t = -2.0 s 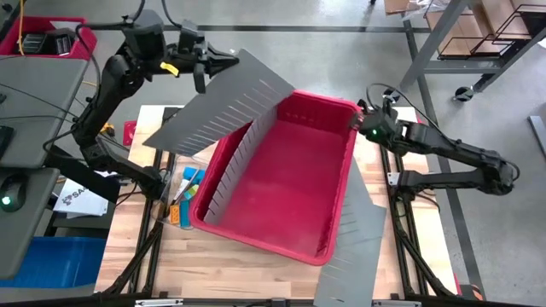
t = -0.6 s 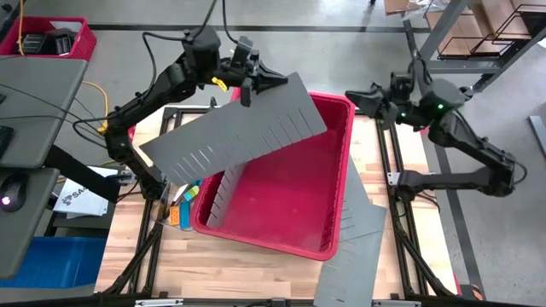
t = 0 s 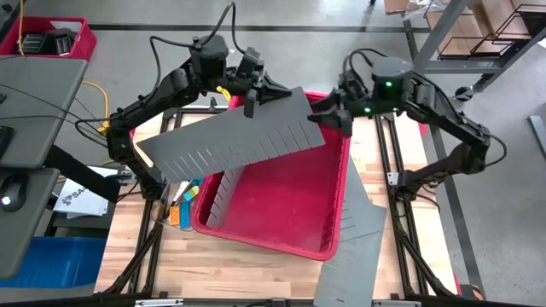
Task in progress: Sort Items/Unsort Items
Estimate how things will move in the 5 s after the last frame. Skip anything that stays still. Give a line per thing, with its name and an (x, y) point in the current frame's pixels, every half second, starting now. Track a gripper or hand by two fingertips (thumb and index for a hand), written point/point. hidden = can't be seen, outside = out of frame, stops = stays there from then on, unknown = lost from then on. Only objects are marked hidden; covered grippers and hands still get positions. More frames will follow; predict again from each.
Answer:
grey slotted divider sheet: (232, 137) (235, 136) (247, 135) (264, 124) (264, 126) (263, 132) (261, 137) (261, 138) (261, 138) (266, 132) (277, 115)
robot's left gripper: (291, 92)/(291, 92) (291, 91)/(291, 91) (280, 75)/(280, 80) (220, 79)/(224, 87) (190, 105)/(199, 108) (167, 132)/(174, 134) (157, 137)/(161, 143) (149, 123)/(157, 134) (165, 143)/(169, 154) (182, 148)/(184, 157) (199, 120)/(199, 120)
robot's right gripper: (307, 117)/(308, 108) (286, 122)/(287, 117) (302, 122)/(302, 121) (320, 114)/(320, 114) (320, 116)/(320, 116) (321, 120)/(321, 120) (321, 124)/(321, 124) (321, 125)/(321, 125) (321, 125)/(321, 125) (321, 125)/(321, 125) (332, 115)/(332, 115)

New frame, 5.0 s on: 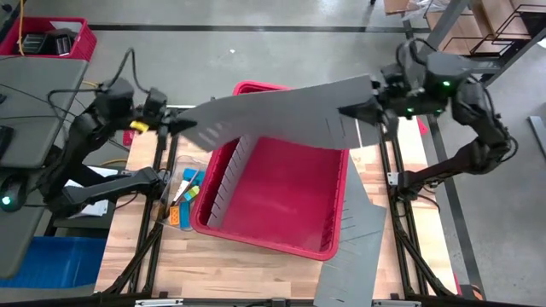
grey slotted divider sheet: (277, 115) (311, 126) (304, 141) (305, 159) (305, 177) (307, 178) (309, 175) (309, 171) (301, 173) (292, 178) (290, 181)
tattooed human hand: outside outside outside outside (275, 295)/(282, 289) (275, 295)/(285, 287) (275, 296)/(288, 283) (274, 298)/(289, 283) (266, 300)/(281, 278) (260, 301)/(278, 281) outside
robot's left gripper: (199, 120)/(199, 120) (255, 76)/(255, 77) (296, 72)/(296, 72) (306, 90)/(306, 90) (306, 95)/(306, 96) (296, 86)/(296, 87) (304, 98)/(303, 98) (309, 95)/(308, 98) (293, 88)/(288, 101) (310, 76)/(307, 90) (268, 112)/(265, 126)
robot's right gripper: (332, 115)/(332, 115) (334, 155)/(334, 155) (307, 193)/(307, 193) (274, 216)/(274, 216) (292, 243)/(292, 243) (299, 230)/(299, 230) (306, 224)/(306, 224) (308, 224)/(308, 224) (309, 223)/(309, 223) (317, 222)/(317, 222) (318, 221)/(318, 221)

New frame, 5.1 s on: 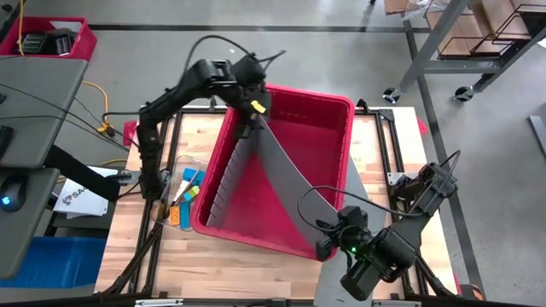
grey slotted divider sheet: (289, 182) (291, 181) (292, 181) (293, 181) (300, 174) (305, 169) (312, 173) (315, 176) (316, 174) (322, 174) (326, 175)
large red plastic bin: (273, 171) (273, 171) (273, 171) (273, 171) (272, 170) (274, 169) (279, 168) (283, 168) (285, 168) (290, 168) (294, 169)
grey slotted divider sheet: (236, 160) (235, 160) (233, 160) (232, 159) (232, 159) (234, 159) (238, 160) (241, 161) (243, 163) (246, 165) (249, 166)
robot's left gripper: (266, 116)/(263, 128) (269, 129)/(264, 139) (269, 132)/(264, 142) (270, 142)/(270, 143) (271, 137)/(271, 137) (271, 133)/(271, 133) (278, 136)/(278, 136) (283, 136)/(283, 136) stops
robot's right gripper: (318, 222)/(318, 222) (316, 224)/(316, 224) (315, 224)/(315, 224) (317, 224)/(317, 224) (323, 235)/(329, 229) (351, 209)/(352, 202) (325, 164)/(329, 156) (325, 184)/(329, 177) (315, 184)/(319, 178) (317, 190)/(321, 184) (329, 182)/(329, 182)

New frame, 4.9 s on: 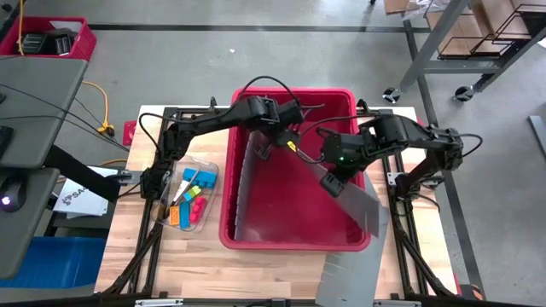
grey slotted divider sheet: (327, 175) (324, 174) (321, 173) (317, 172) (318, 167) (314, 161) (309, 156) (302, 152) (302, 149) (309, 135) (319, 131)
robot's left gripper: (284, 138)/(284, 138) (292, 125)/(292, 125) (307, 108)/(307, 108) (295, 118)/(295, 118) (298, 109)/(296, 113) (298, 101)/(298, 117) (284, 83)/(291, 88) (277, 89)/(286, 88) (252, 92)/(261, 96) (244, 90)/(253, 97) (269, 80)/(269, 80)
robot's right gripper: (328, 184)/(330, 181) (330, 173)/(330, 173) (326, 171)/(326, 171) (321, 169)/(321, 169) (321, 163)/(321, 163) (323, 166)/(323, 166) (321, 165)/(321, 165) (314, 165)/(314, 165) (321, 171)/(321, 171) (328, 148)/(328, 148) (346, 141)/(346, 141)

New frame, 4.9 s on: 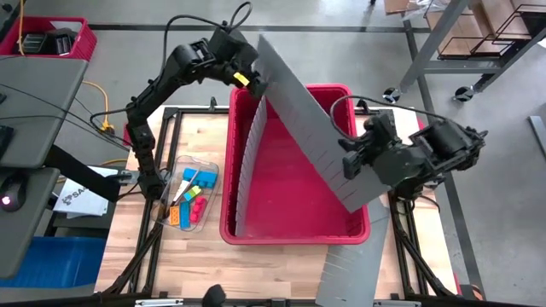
grey slotted divider sheet: (314, 129) (338, 138) (335, 142) (327, 164) (328, 153) (331, 156) (331, 153) (331, 151) stops
robot's left gripper: (264, 80)/(266, 83) (287, 88)/(287, 88) (314, 91)/(314, 91) (316, 104)/(316, 104) (312, 96)/(312, 96) (322, 100)/(322, 100) (320, 93)/(320, 93) (318, 89)/(318, 89) (323, 90)/(323, 90) (321, 87)/(321, 87) (320, 81)/(320, 81)
robot's right gripper: (340, 141)/(340, 141) (361, 148)/(361, 148) (345, 151)/(345, 151) (337, 170)/(337, 170) (334, 158)/(334, 158) (336, 153)/(336, 153) (336, 152)/(336, 152) (335, 151)/(335, 151) (336, 152)/(336, 152) (336, 151)/(336, 151) (335, 146)/(335, 146)

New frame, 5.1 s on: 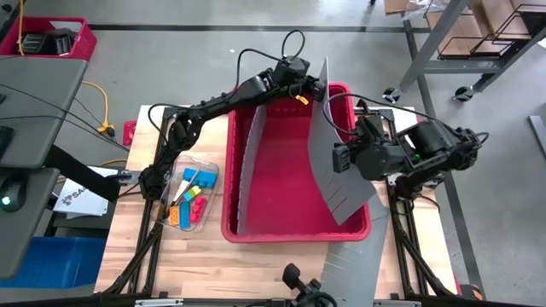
grey slotted divider sheet: (332, 148) (327, 155) (326, 155) (327, 152) (330, 154) (329, 149) (325, 153) (327, 166) (325, 159) stops
robot's left gripper: (319, 80)/(319, 80) (316, 87)/(316, 87) (309, 90)/(309, 90) (308, 101)/(308, 101) (312, 116)/(312, 116) (311, 98)/(311, 98) (306, 97)/(306, 97) (314, 110)/(314, 110) (317, 104)/(317, 104) stops
robot's right gripper: (334, 145)/(334, 145) (326, 155)/(326, 155) (326, 157)/(326, 157) (327, 150)/(327, 150) (327, 150)/(327, 150) (328, 150)/(328, 150) (328, 154)/(329, 154) (327, 168)/(327, 168) (322, 164)/(322, 164) stops

